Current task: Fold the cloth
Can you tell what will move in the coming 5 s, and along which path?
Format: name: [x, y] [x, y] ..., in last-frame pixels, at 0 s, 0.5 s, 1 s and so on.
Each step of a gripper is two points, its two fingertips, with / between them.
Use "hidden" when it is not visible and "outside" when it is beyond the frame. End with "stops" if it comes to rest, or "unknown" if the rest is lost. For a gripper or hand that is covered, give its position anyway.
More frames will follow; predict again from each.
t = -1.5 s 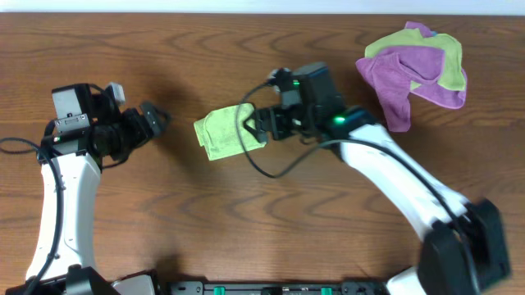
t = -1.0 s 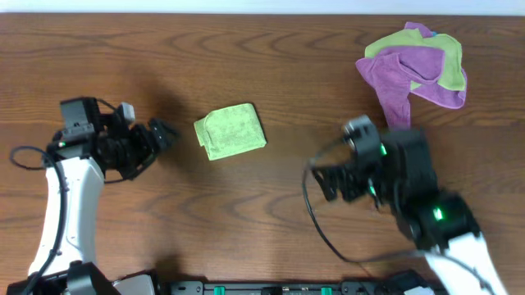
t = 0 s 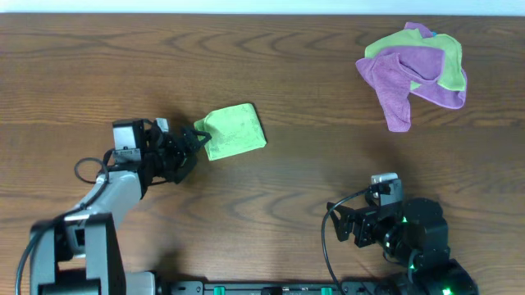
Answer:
folded green cloth: [231, 131] [233, 130] [235, 128] [236, 127] [201, 67] [153, 27] [136, 48] [139, 60] [142, 73] [142, 79] [140, 79]
robot's left gripper: [196, 159]/[210, 135] [205, 158]/[217, 134] [218, 150]/[232, 128] [229, 139]/[229, 138] [195, 66]/[195, 65] [149, 28]/[149, 27] [138, 44]/[138, 43] [141, 60]/[142, 59] [144, 83]/[144, 82] [134, 103]/[157, 79] [119, 91]/[146, 66]

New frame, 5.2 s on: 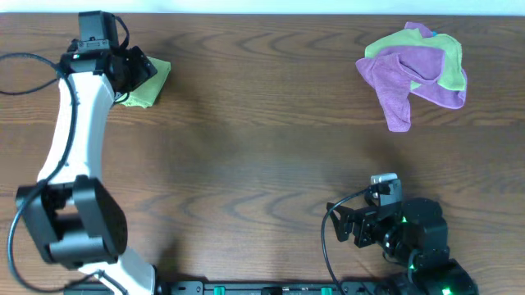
robot's left gripper: [114, 92]/[146, 69] [95, 95]/[140, 82] [67, 112]/[124, 104] [113, 163]/[159, 160] [140, 173]/[180, 175] [142, 201]/[182, 206] [141, 212]/[182, 219] [139, 213]/[180, 220] [133, 216]/[174, 218] stops
robot's right gripper: [328, 205]/[363, 197] [328, 205]/[363, 197] [328, 205]/[363, 197] [328, 205]/[363, 197] [328, 205]/[363, 197] [328, 205]/[363, 197] [328, 205]/[363, 197] [328, 205]/[363, 197] [328, 205]/[363, 197] [329, 207]/[364, 198] [346, 204]/[385, 198]

